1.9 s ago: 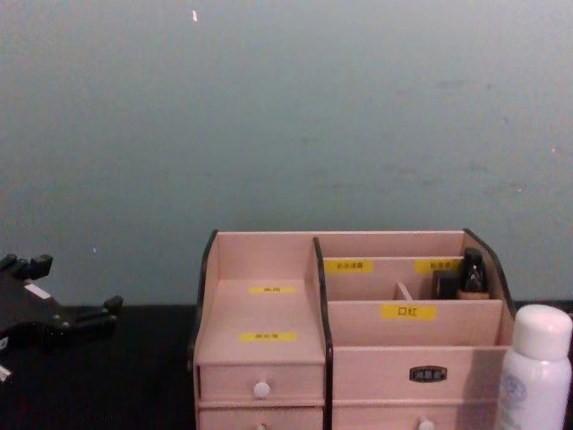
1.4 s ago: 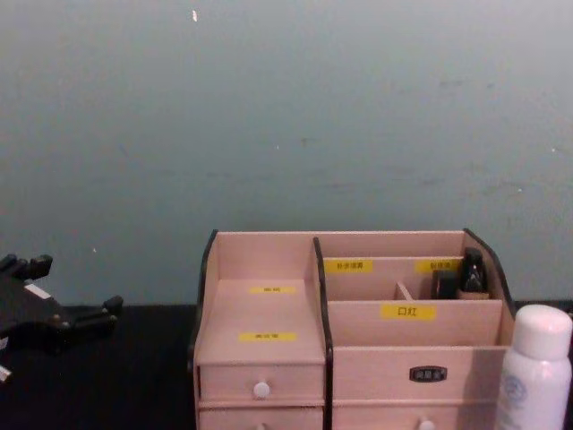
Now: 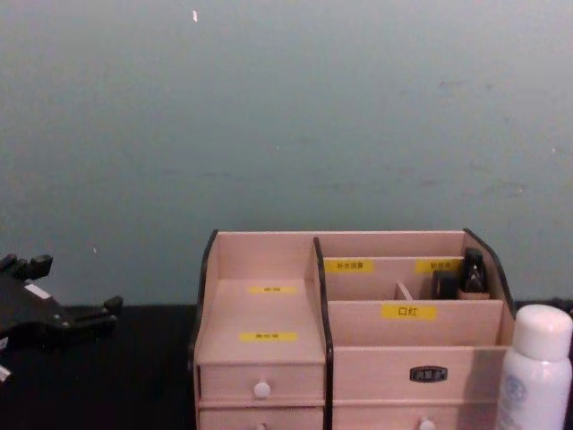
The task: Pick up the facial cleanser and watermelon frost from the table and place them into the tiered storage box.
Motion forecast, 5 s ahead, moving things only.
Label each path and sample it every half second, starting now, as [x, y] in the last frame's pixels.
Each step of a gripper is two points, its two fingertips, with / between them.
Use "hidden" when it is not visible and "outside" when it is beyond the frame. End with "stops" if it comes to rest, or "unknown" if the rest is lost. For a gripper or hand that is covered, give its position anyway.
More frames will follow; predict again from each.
white spray bottle: [534, 413] [534, 413] [534, 413] [534, 413] [534, 413] [534, 413] [534, 413] [534, 413] [534, 411] [533, 406] [532, 400]
right gripper: outside outside outside outside [507, 395]/[546, 345] [491, 398]/[532, 347] [487, 395]/[527, 348] [489, 392]/[521, 357] [491, 388]/[518, 360] [492, 383]/[518, 356] [492, 377]/[518, 351]

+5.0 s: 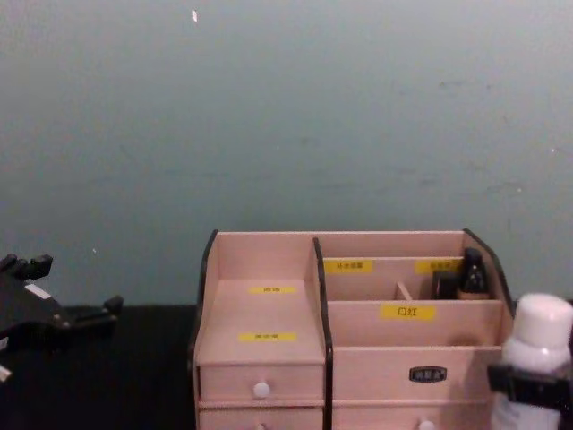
white spray bottle: [532, 400] [511, 256] [466, 187] [420, 182] [398, 197] [379, 211] [377, 232] [379, 254] [381, 266] stops
right gripper: [492, 377]/[518, 351] [472, 240]/[499, 221] [430, 173]/[456, 160] [388, 168]/[412, 156] [368, 183]/[391, 170] [349, 197]/[372, 184] [347, 219]/[370, 204] [348, 242]/[372, 226] [351, 255]/[374, 238] [349, 254]/[379, 235] [346, 249]/[385, 227]

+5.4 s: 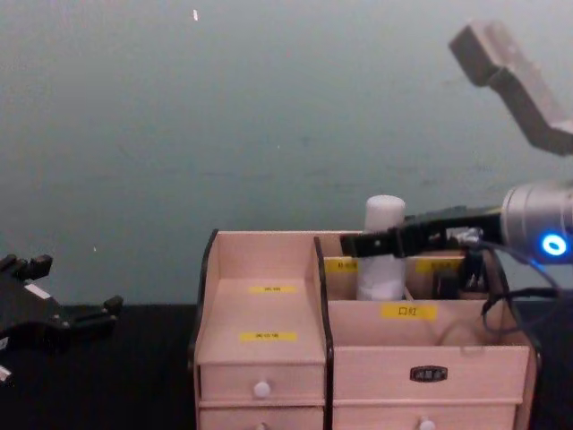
right gripper: [344, 245]/[389, 220] [396, 275]/[443, 238] [437, 299]/[485, 252] outside outside outside outside outside outside outside outside

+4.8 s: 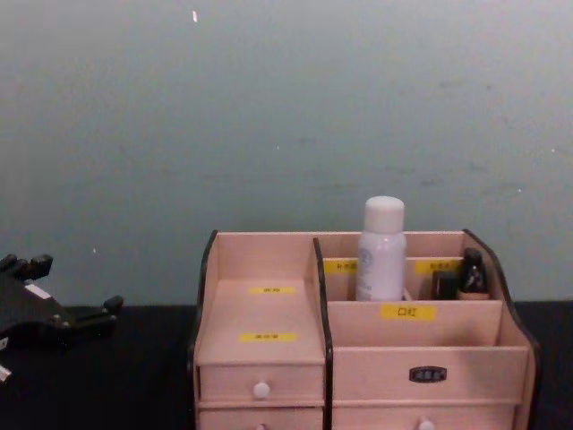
frosted jar with blue lid: hidden hidden hidden [466, 361] [410, 297] [340, 242] [287, 222] [275, 258] [268, 291] [266, 295] [266, 297]
right gripper: outside outside outside [459, 360]/[497, 314] [400, 292]/[437, 253] [328, 234]/[366, 203] [276, 213]/[312, 188] [261, 247]/[297, 221] [253, 280]/[289, 255] [250, 284]/[291, 255] [247, 286]/[295, 253]

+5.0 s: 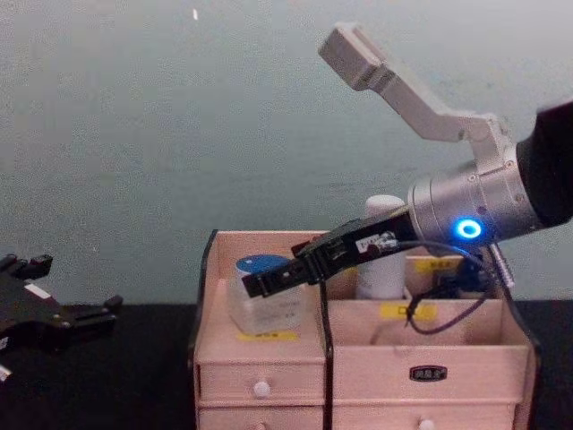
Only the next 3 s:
right gripper: [247, 286]/[295, 253] [242, 253]/[291, 221] [320, 147]/[379, 117] outside outside outside outside

